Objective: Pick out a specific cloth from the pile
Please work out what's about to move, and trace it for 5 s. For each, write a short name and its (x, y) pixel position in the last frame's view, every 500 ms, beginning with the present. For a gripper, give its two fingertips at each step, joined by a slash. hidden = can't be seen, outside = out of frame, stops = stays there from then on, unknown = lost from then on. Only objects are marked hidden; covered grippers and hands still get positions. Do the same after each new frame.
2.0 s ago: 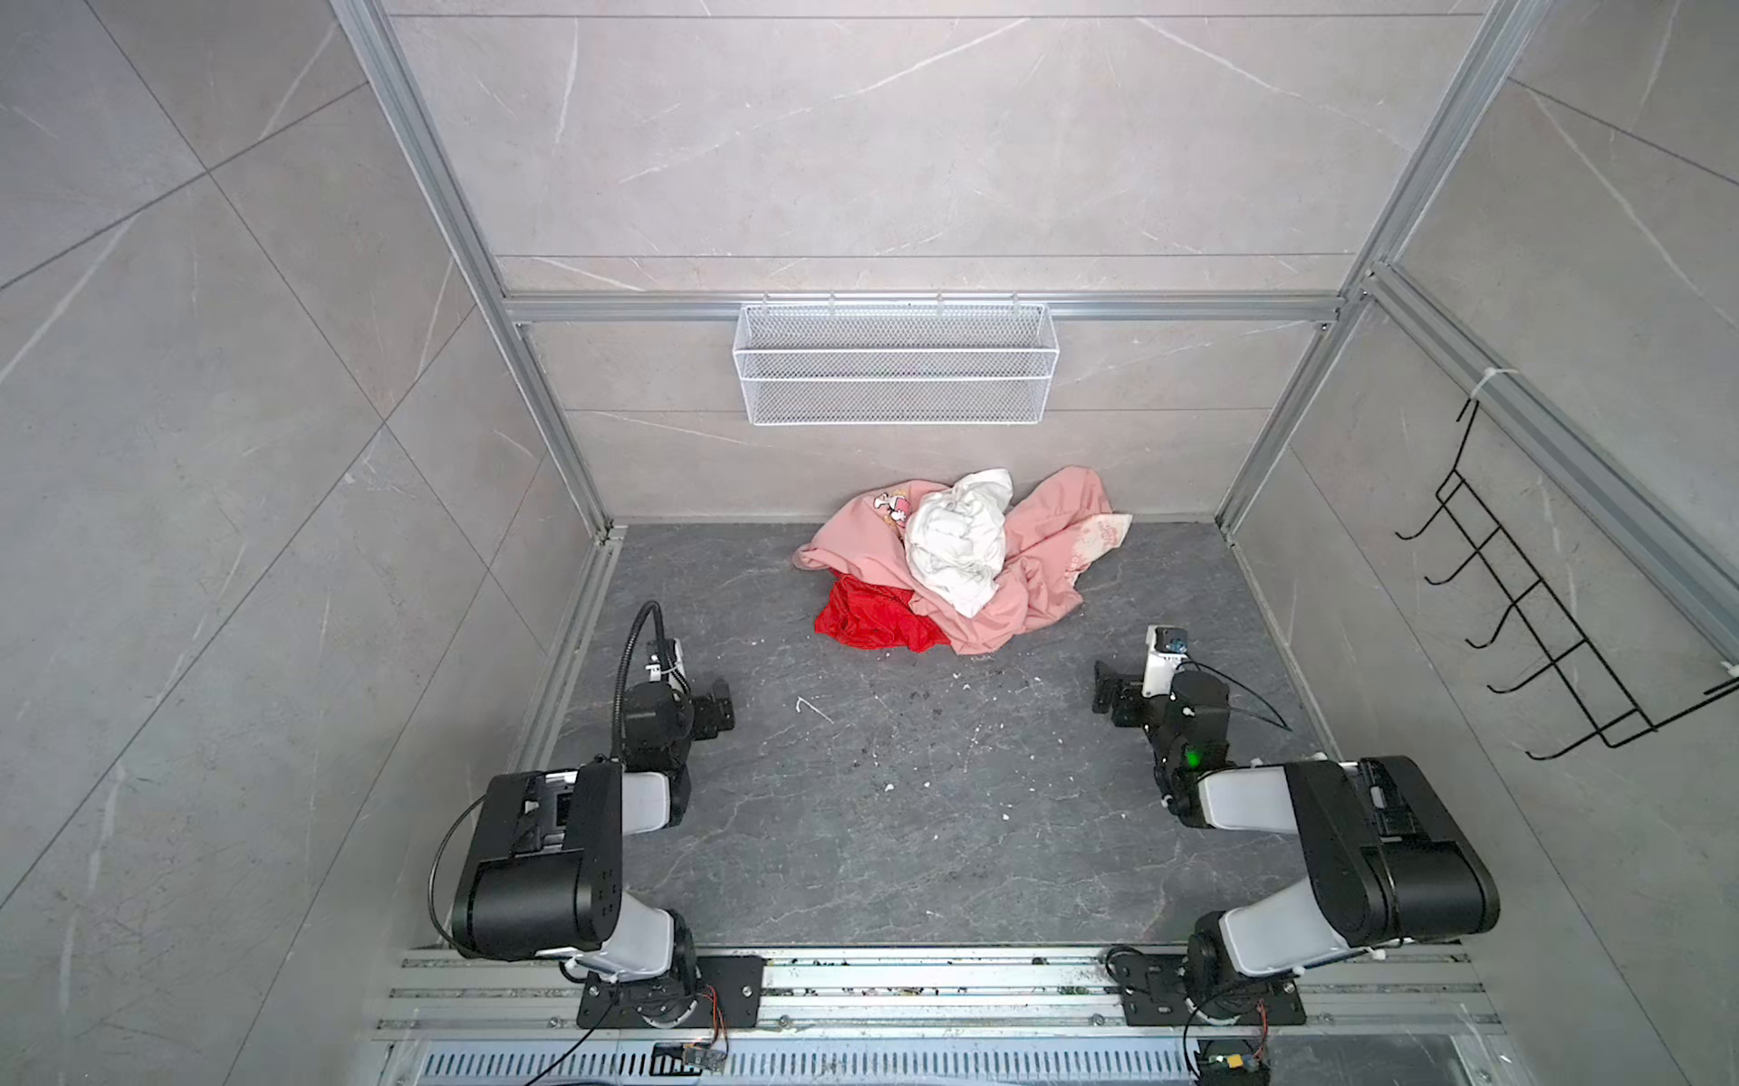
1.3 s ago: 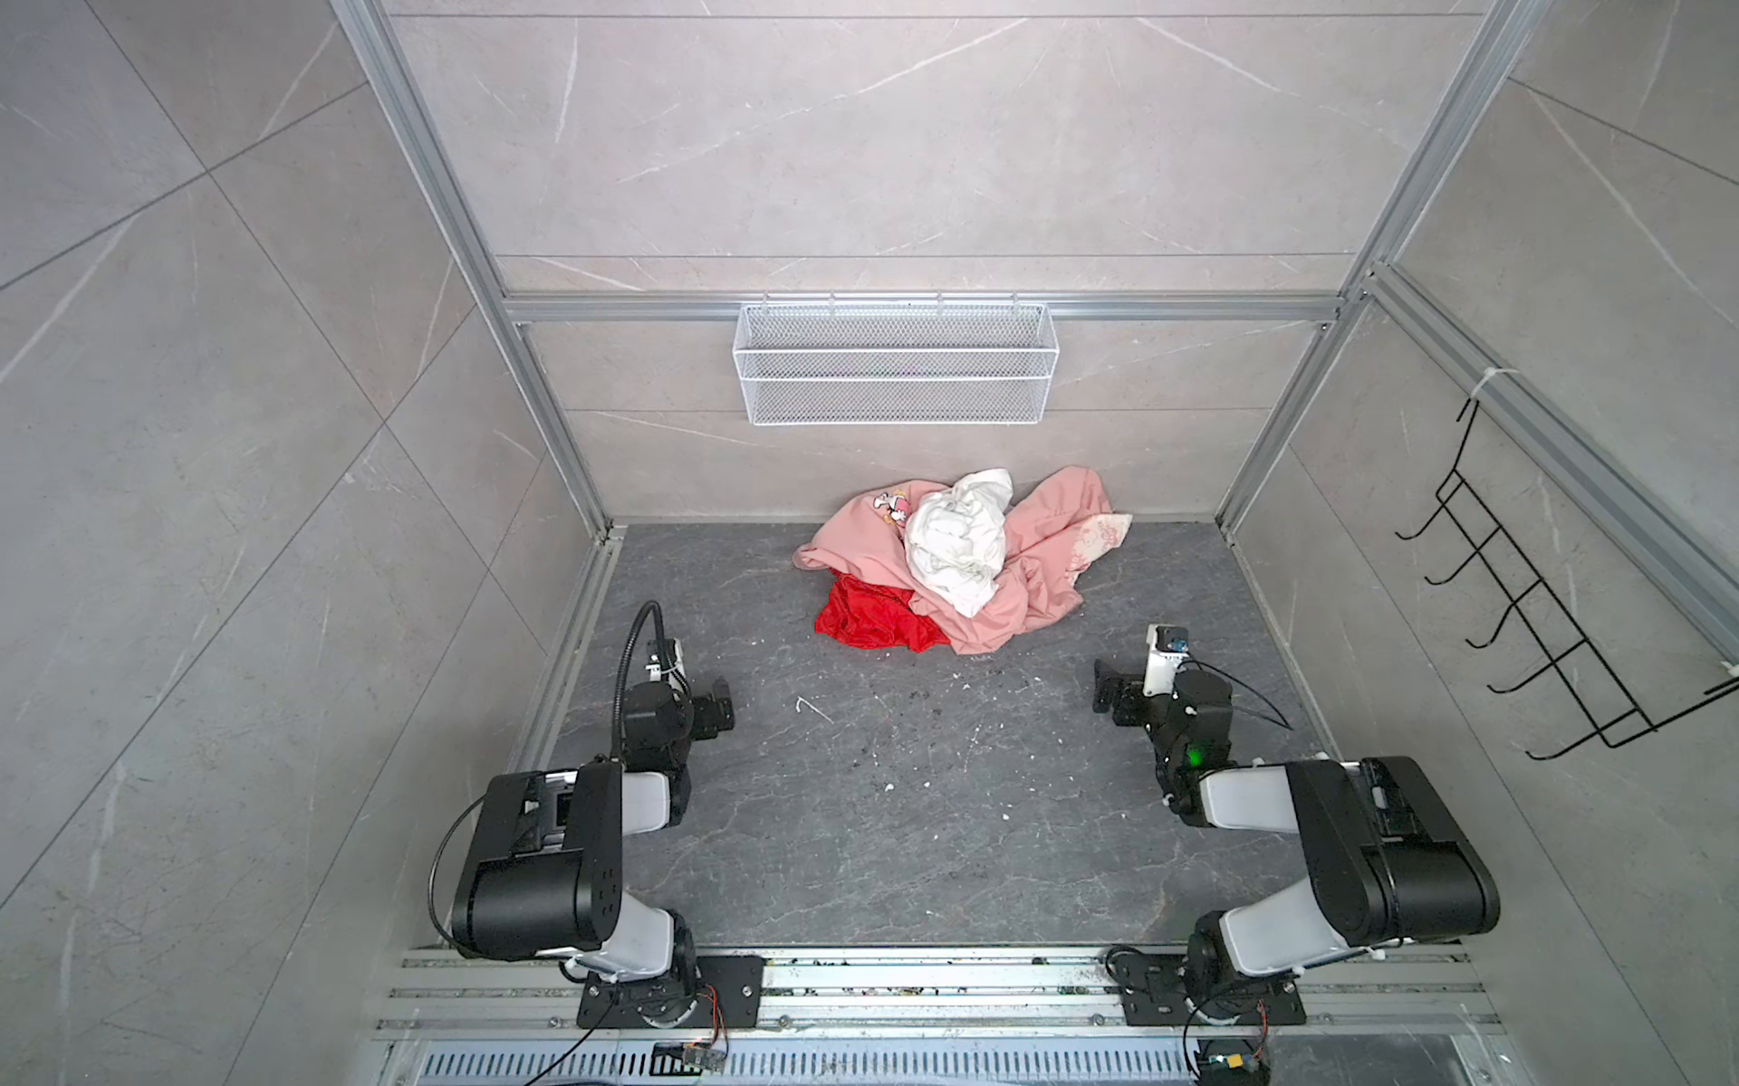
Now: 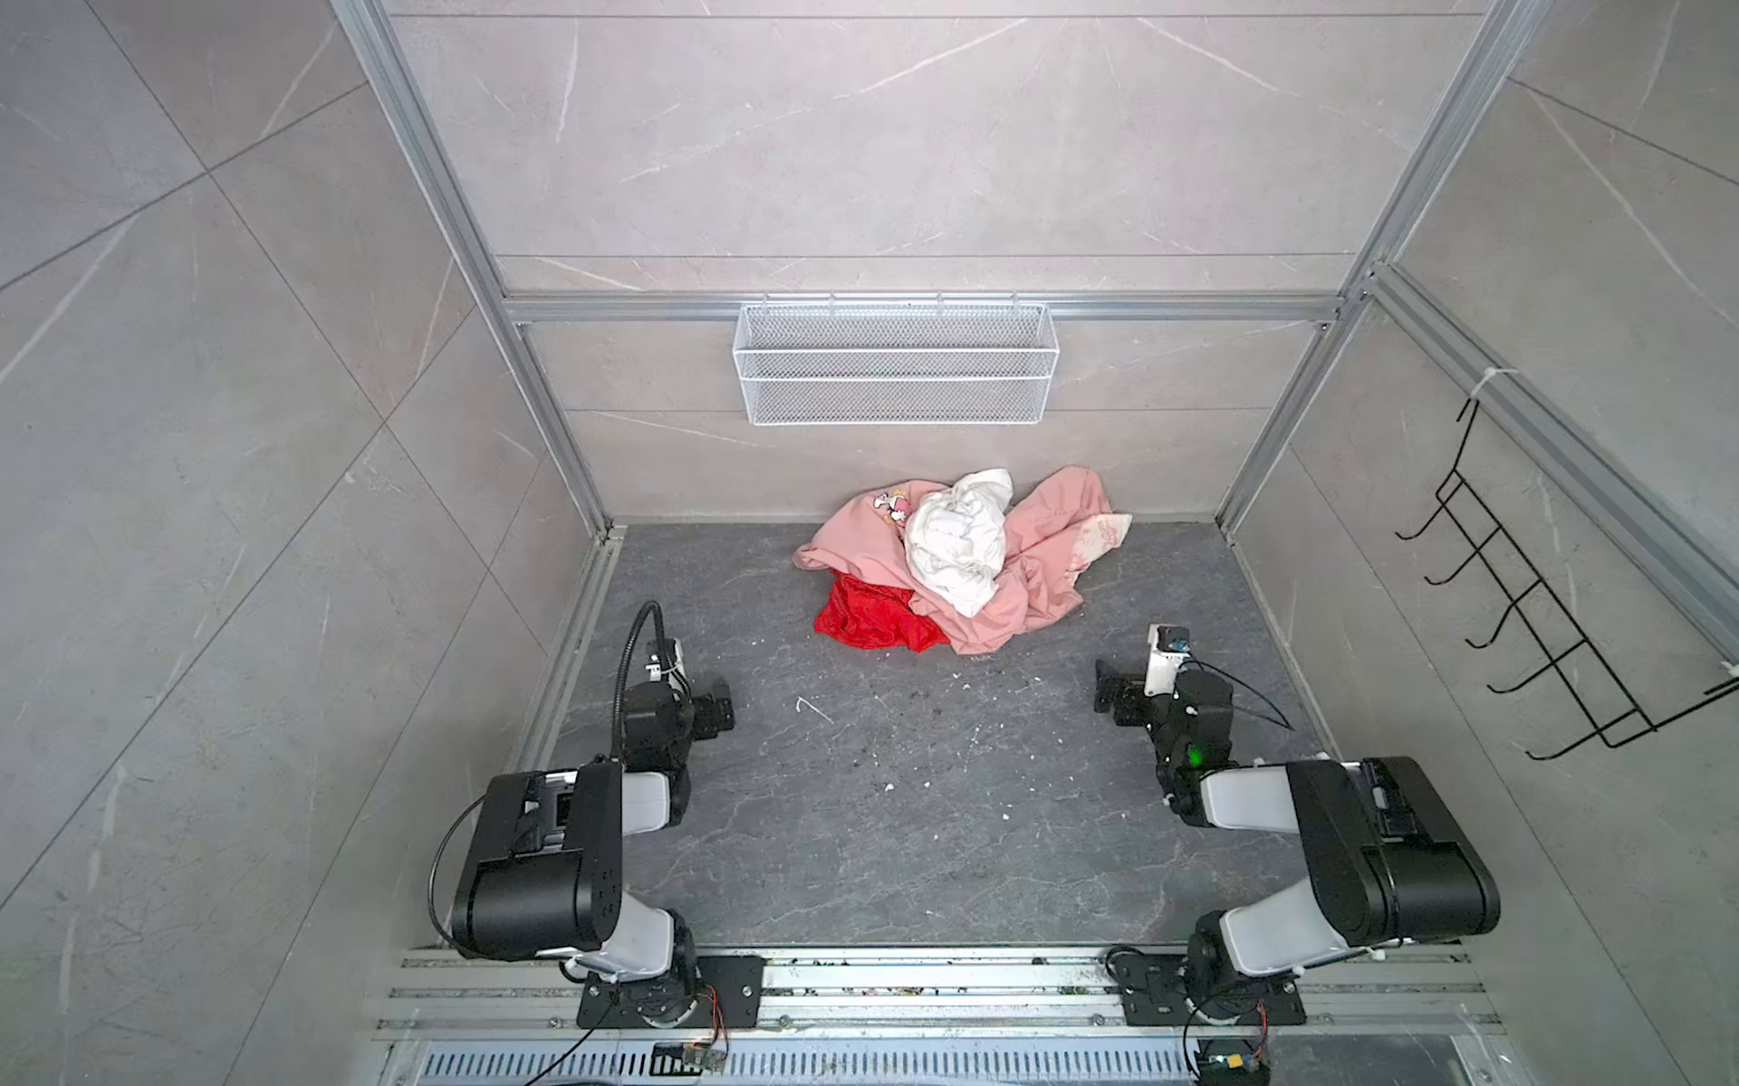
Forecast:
robot's left gripper: (659, 689)/(722, 681) (656, 689)/(720, 681) (631, 643)/(697, 628) (683, 635)/(742, 611) (755, 633)/(801, 606) (807, 636)/(841, 613) (821, 646)/(851, 622) (834, 634)/(860, 614) (846, 629)/(863, 617) stops
robot's right gripper: (1098, 663)/(1162, 665) (1098, 664)/(1162, 665) (1103, 621)/(1170, 623) (1052, 634)/(1115, 632) (985, 649)/(1044, 634) (946, 650)/(999, 636) (927, 624)/(966, 654) stops

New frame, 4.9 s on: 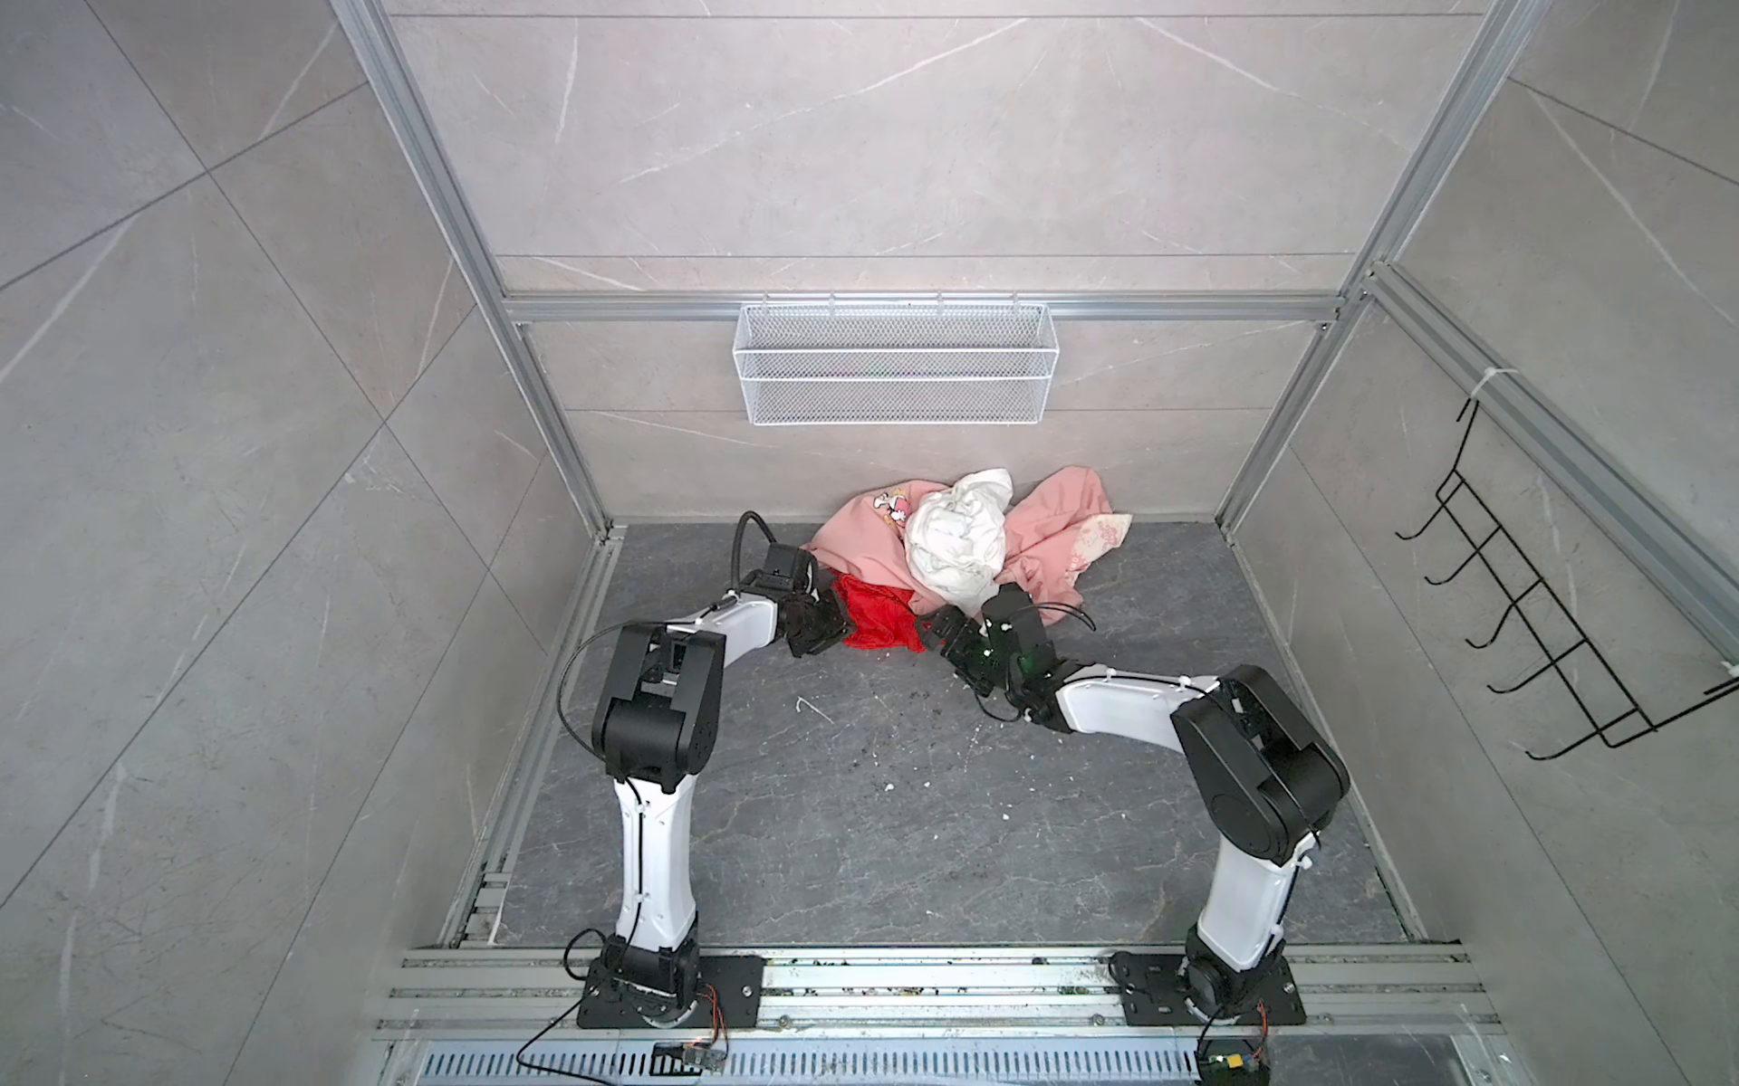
red cloth: (878, 611) (878, 611) (876, 610) (873, 609) (870, 607) (866, 605) (862, 603) (858, 599) (855, 594) (849, 591) (840, 587)
robot's left gripper: (845, 635)/(857, 627) (849, 634)/(851, 632) (850, 626)/(850, 626) (850, 590)/(850, 590) (845, 580)/(846, 580) (837, 568)/(838, 567) (831, 556)/(832, 555) (828, 546)/(828, 546) (823, 535)/(824, 535) (821, 525)/(821, 525) (818, 498)/(818, 498)
robot's right gripper: (916, 622)/(953, 656) (915, 623)/(954, 657) (916, 620)/(954, 654) (916, 616)/(955, 651) (915, 615)/(954, 649) (913, 615)/(952, 649) (912, 617)/(952, 649) (897, 622)/(943, 648) (891, 625)/(939, 645) (861, 633)/(914, 635) (848, 624)/(902, 608)

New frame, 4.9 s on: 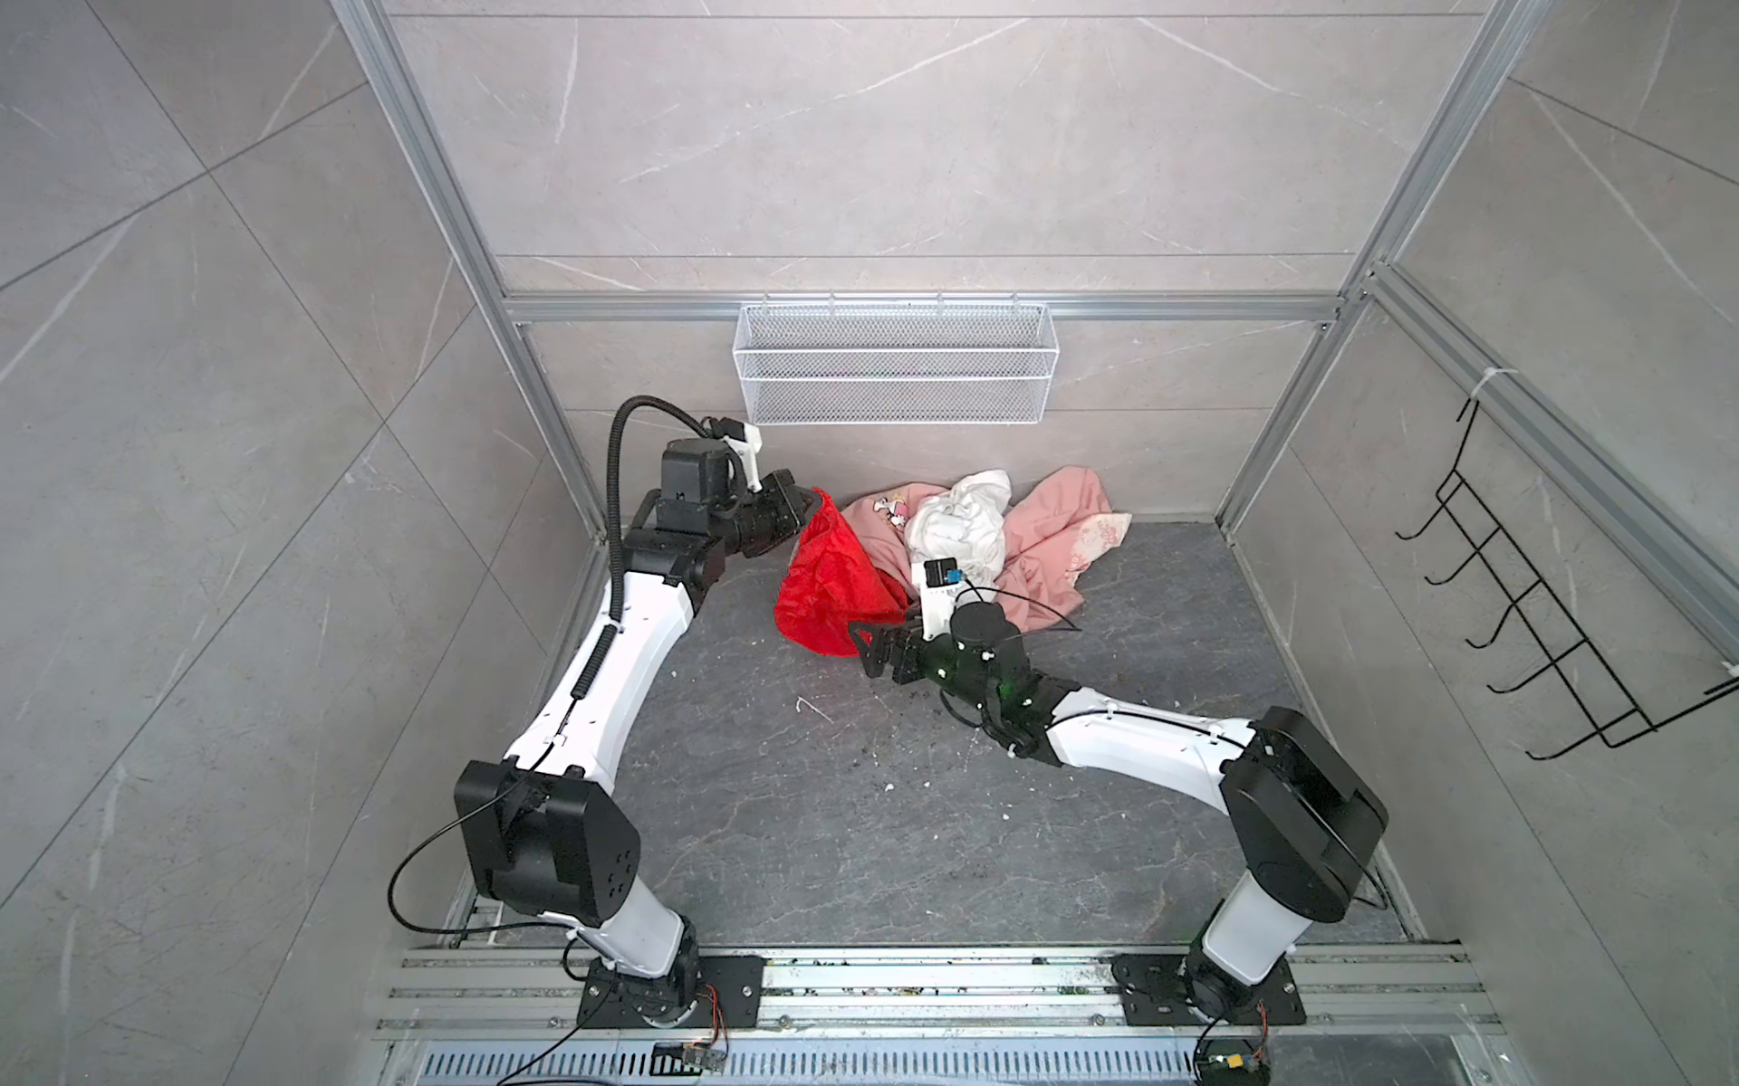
robot's left gripper: (818, 499)/(819, 499) (825, 498)/(826, 498) (837, 496)/(838, 496) (843, 500)/(843, 500) (852, 502)/(852, 502) (857, 507)/(858, 507) (860, 509)/(860, 509) (860, 509)/(861, 509) (859, 507)/(860, 507) (853, 485)/(854, 485) (843, 475)/(844, 475)
robot's right gripper: (849, 625)/(903, 613) (854, 652)/(904, 607) (861, 661)/(909, 604) (862, 658)/(911, 601) (873, 642)/(925, 592) (869, 624)/(917, 582) (870, 619)/(902, 591) (875, 613)/(890, 601) (880, 603)/(886, 597) (885, 591)/(889, 587) (894, 578)/(897, 575)

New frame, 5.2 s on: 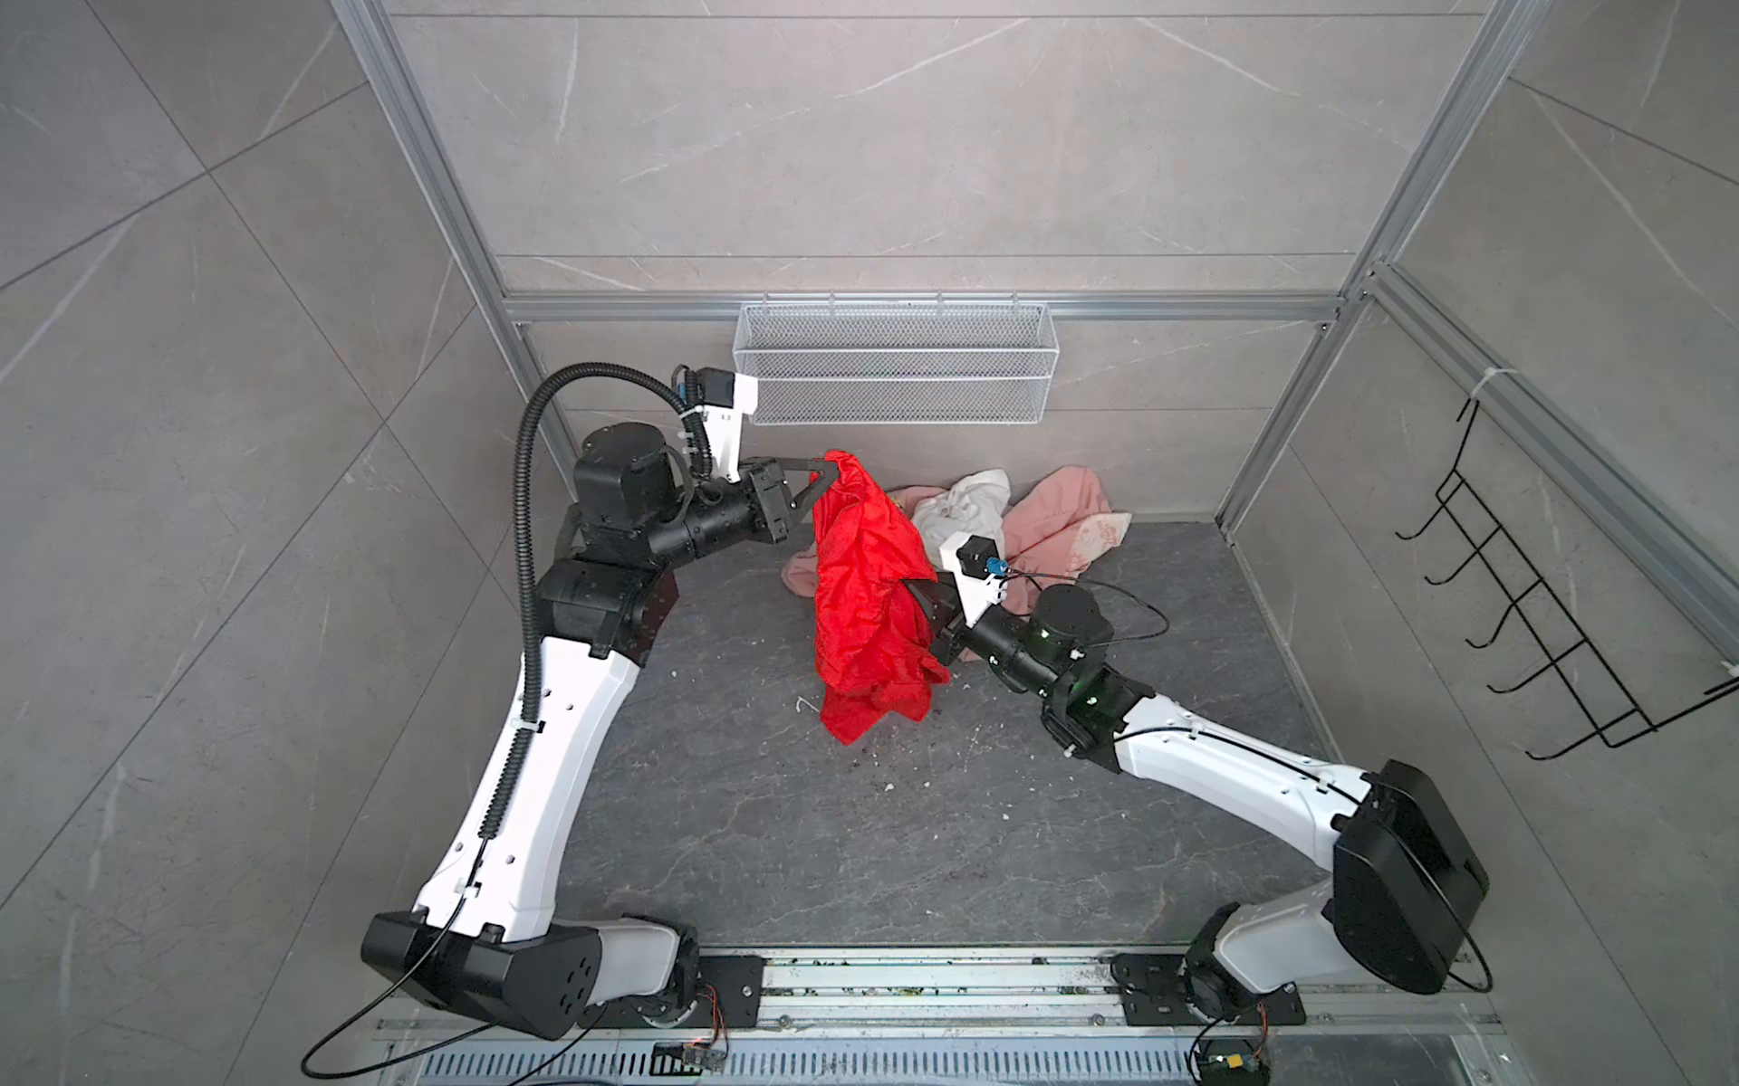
red cloth: (875, 600) (886, 620) (921, 627) (960, 636) (1007, 677) (1010, 724) (999, 752) (988, 775) (989, 794) stops
robot's left gripper: (837, 471)/(837, 471) (844, 473)/(845, 473) (876, 483)/(877, 484) (900, 486)/(901, 486) (997, 523)/(997, 523) (964, 604)/(965, 604) (917, 673)/(918, 673) (894, 728)/(894, 728) (882, 761)/(883, 761) (875, 795)/(876, 795) (874, 808)/(875, 808)
robot's right gripper: (900, 575)/(903, 572) (920, 567)/(924, 563) (957, 568)/(961, 564) (1009, 571)/(1013, 567) (1065, 593)/(1069, 590) (1043, 635)/(1047, 631) (1029, 663)/(1032, 660) (1016, 712)/(1019, 709) (1016, 747)/(1019, 746) (1029, 766)/(1032, 765) (1034, 785)/(1037, 785)

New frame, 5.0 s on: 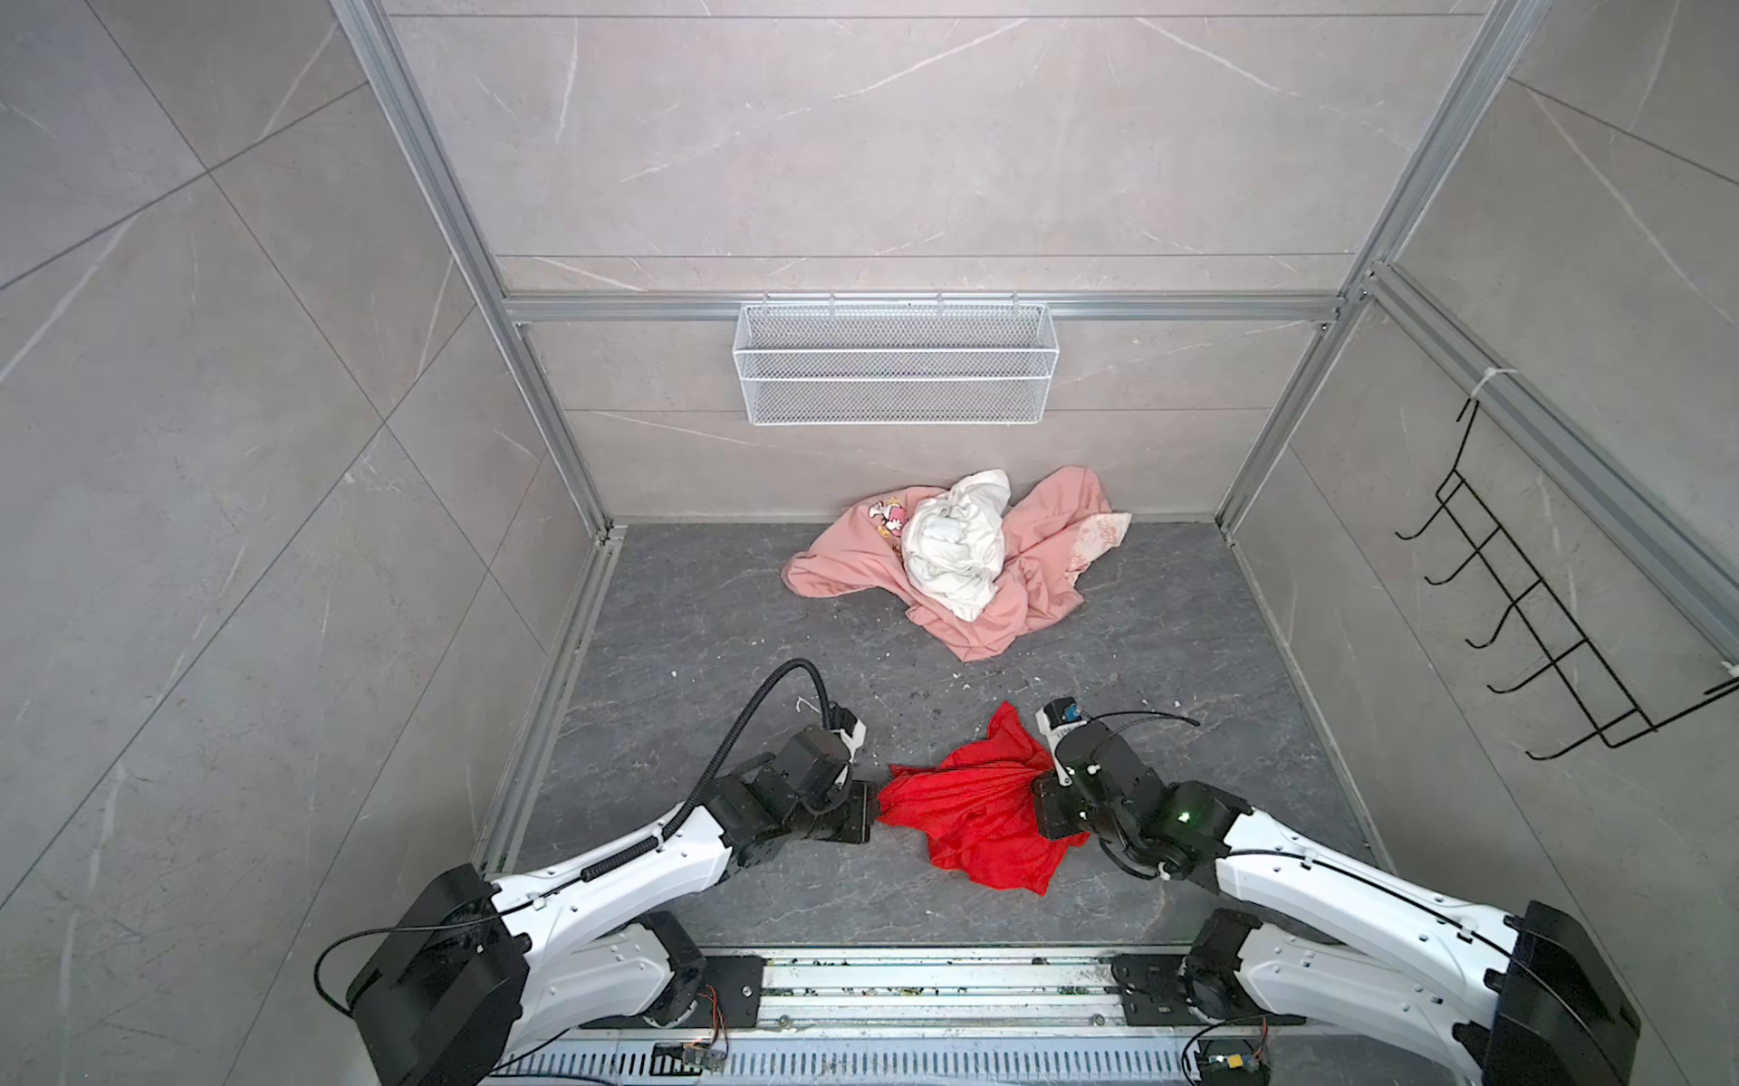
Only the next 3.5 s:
red cloth: (989, 806) (989, 806) (989, 806) (991, 806) (992, 806) (984, 809) (951, 820) (959, 820)
robot's left gripper: (874, 808)/(875, 808) (874, 811)/(875, 811) (866, 811)/(876, 812) (843, 779)/(885, 784) (839, 771)/(883, 776) (841, 768)/(885, 772) (840, 766)/(883, 771) (807, 748)/(866, 752)
robot's right gripper: (1034, 785)/(1037, 785) (1027, 799)/(1038, 798) (1026, 790)/(1055, 789) (1022, 758)/(1083, 752) (1022, 758)/(1082, 773) (1005, 777)/(1057, 798) (976, 789)/(1022, 810) (1006, 732)/(1064, 738)

